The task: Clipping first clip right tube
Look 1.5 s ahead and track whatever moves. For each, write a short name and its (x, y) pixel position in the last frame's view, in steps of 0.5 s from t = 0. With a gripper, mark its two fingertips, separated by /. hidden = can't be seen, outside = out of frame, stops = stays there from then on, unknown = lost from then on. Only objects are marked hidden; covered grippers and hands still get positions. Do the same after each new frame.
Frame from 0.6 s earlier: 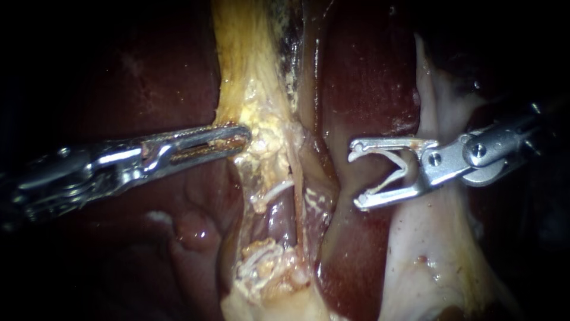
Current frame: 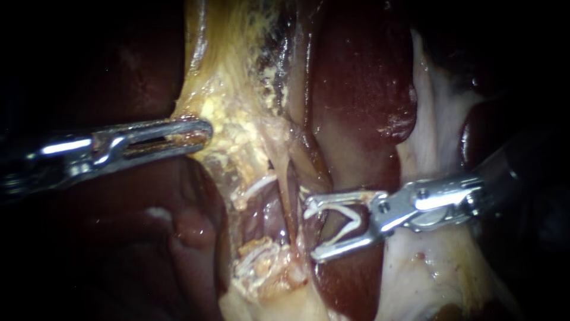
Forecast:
white plastic clip: (333, 226) (307, 234) stops
right gripper: (305, 201)/(313, 256) (282, 212)/(289, 261) (275, 222)/(280, 256) (276, 236)/(277, 247)

